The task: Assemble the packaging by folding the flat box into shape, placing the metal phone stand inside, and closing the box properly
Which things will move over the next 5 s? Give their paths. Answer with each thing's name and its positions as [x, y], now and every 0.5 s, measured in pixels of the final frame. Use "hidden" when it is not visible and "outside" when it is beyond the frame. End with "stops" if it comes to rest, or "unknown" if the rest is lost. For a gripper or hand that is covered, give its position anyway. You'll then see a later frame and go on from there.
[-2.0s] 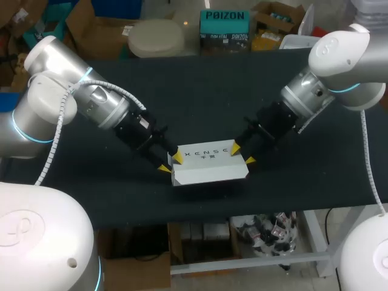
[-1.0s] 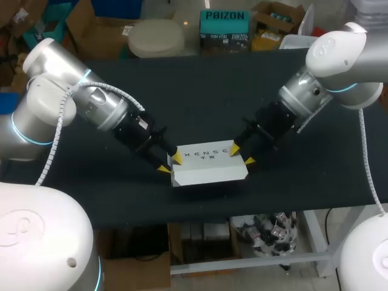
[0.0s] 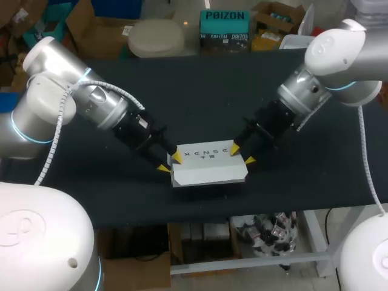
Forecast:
robot's right gripper: [241, 157] [241, 157] [241, 155] [241, 154] [241, 152] [240, 150] [240, 148] [240, 147] stops

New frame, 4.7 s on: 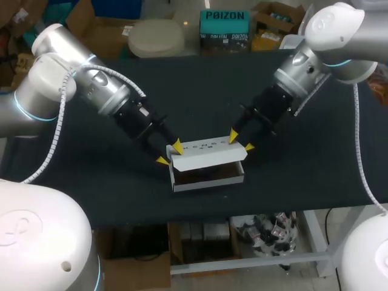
robot's left gripper: [172, 155] [172, 155] [171, 155] [171, 153] [171, 151] [171, 150] [171, 150] stops

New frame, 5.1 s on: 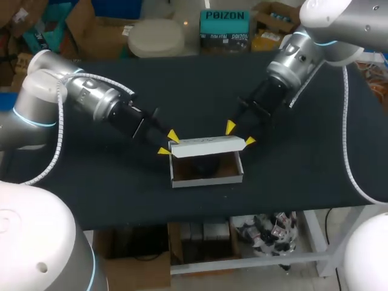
robot's left gripper: [171, 146] [171, 149] [171, 151] [171, 152] [172, 153] stops
robot's right gripper: [239, 139] [238, 139] [240, 140] [240, 141] [240, 143] [242, 143] [240, 146] stops

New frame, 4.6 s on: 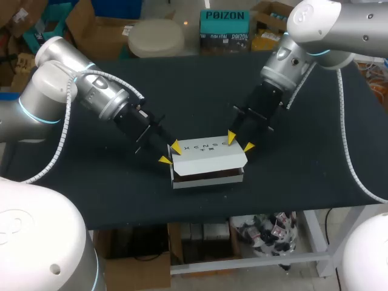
robot's right gripper: [239, 146] [239, 146] [240, 145] [239, 145] [240, 144] [240, 145] [239, 144] [239, 141] [239, 138] [238, 136] [236, 134]

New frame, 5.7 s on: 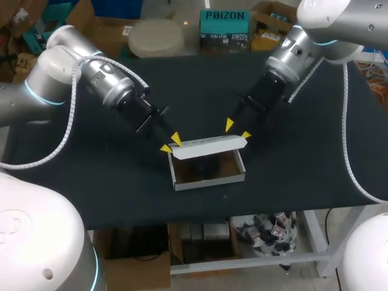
robot's left gripper: [174, 147] [173, 147] [173, 147] [173, 148] [173, 150] [172, 152] [173, 153] [172, 154] [170, 155] [168, 154] [164, 154]
robot's right gripper: [236, 134] [236, 135] [236, 135] [236, 136] [235, 138] [235, 141] [236, 144] [237, 145] [236, 146] stops

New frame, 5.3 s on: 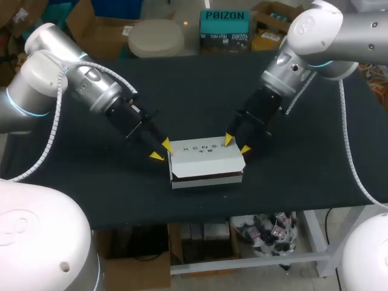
robot's left gripper: [163, 152] [162, 150] [159, 133] [166, 122] [175, 122] [179, 127] [179, 134] [182, 138] [177, 144] [178, 153] [186, 157]

